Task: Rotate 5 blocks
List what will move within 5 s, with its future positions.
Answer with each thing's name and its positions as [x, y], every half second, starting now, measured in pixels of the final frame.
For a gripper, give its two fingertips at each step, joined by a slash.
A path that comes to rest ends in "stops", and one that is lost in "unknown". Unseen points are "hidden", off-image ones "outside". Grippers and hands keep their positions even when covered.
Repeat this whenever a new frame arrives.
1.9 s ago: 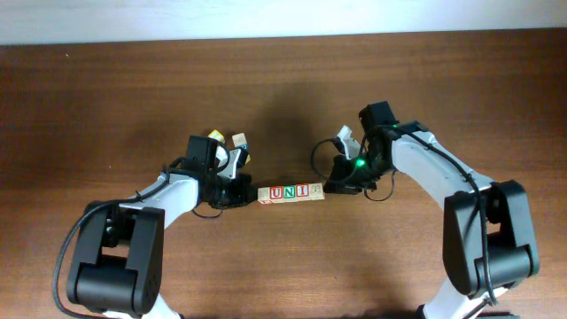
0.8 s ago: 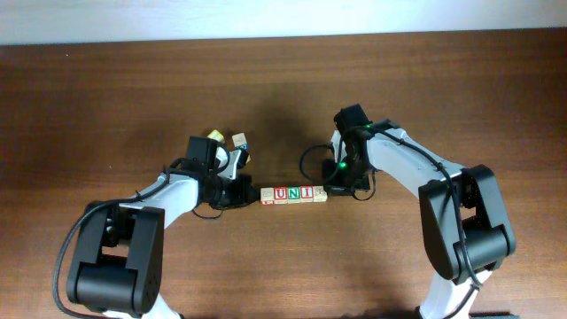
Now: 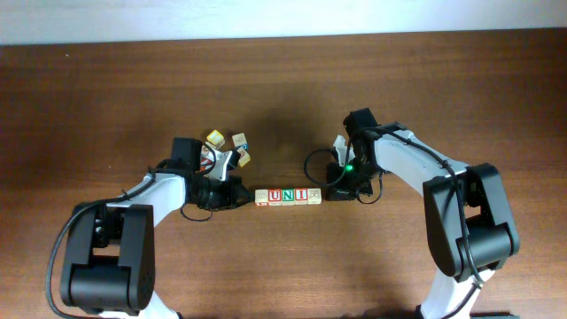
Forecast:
robot's right gripper: [327, 198]/[327, 198] [326, 198]/[326, 198] [326, 198]/[326, 198] [327, 198]/[327, 198] [339, 198]/[339, 198] [328, 195]/[328, 196] [329, 194]/[329, 195] [333, 198]/[333, 198] [327, 198]/[327, 198] [324, 194]/[324, 194] [317, 189]/[317, 189]

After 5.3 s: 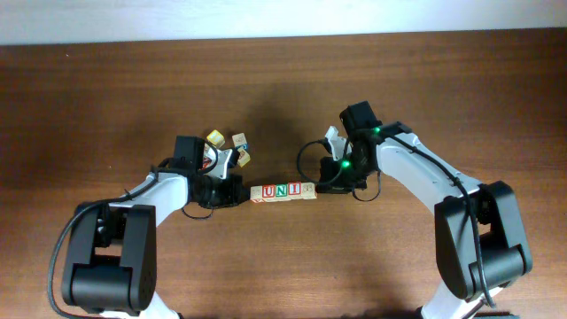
green N block: [282, 192] [277, 191] [273, 189] [268, 189] [263, 189] [260, 190] [262, 188] stops
red I block: [295, 191] [290, 188] [284, 186] [274, 186] [264, 187] [258, 186] [260, 184] stops
red E block: [308, 191] [303, 187] [299, 183] [282, 183] [265, 183] [256, 183] [259, 180] [261, 178] stops
robot's left gripper: [250, 195]/[250, 195] [250, 196]/[250, 196] [248, 195]/[248, 195] [246, 195]/[246, 195] [244, 194]/[244, 194] [254, 196]/[254, 196] [254, 197]/[254, 197] [238, 198]/[238, 198] [231, 194]/[243, 192] [151, 201]/[169, 194] [127, 211]/[165, 192]
robot's right gripper: [317, 190]/[317, 190] [314, 187]/[314, 187] [306, 181]/[306, 181] [301, 181]/[301, 181] [273, 171]/[273, 171] [259, 181]/[259, 181] [265, 170]/[265, 170] [266, 172]/[266, 172] stops

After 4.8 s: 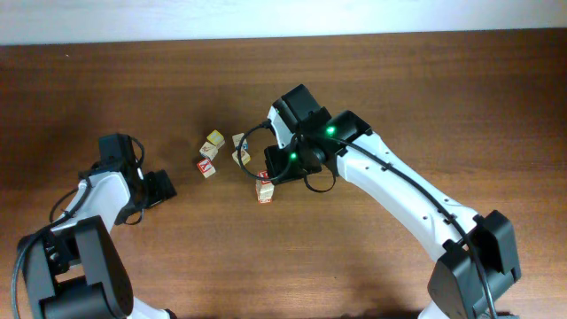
robot's left gripper: [127, 211]/[165, 193] [123, 214]/[162, 196] [111, 194]/[152, 175] stops

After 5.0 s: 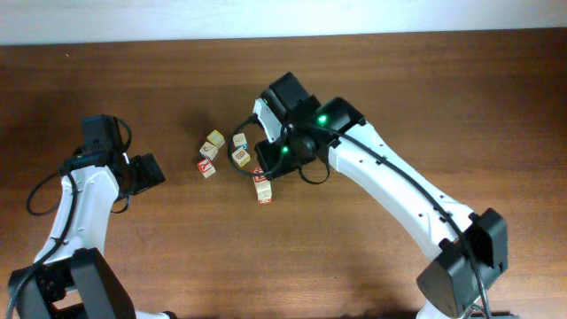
robot's left gripper: [111, 194]/[152, 175] [110, 194]/[151, 175] [110, 194]/[151, 175] [110, 194]/[151, 175] [110, 194]/[151, 175] [110, 194]/[151, 175] [110, 194]/[151, 175] [95, 179]/[139, 158] [92, 177]/[148, 164] [106, 203]/[159, 192] [115, 208]/[166, 199]
robot's right gripper: [262, 168]/[263, 168] [307, 113]/[365, 88] [439, 89]/[527, 72] [448, 42]/[524, 27] [412, 142]/[469, 131] [389, 197]/[435, 187] stops

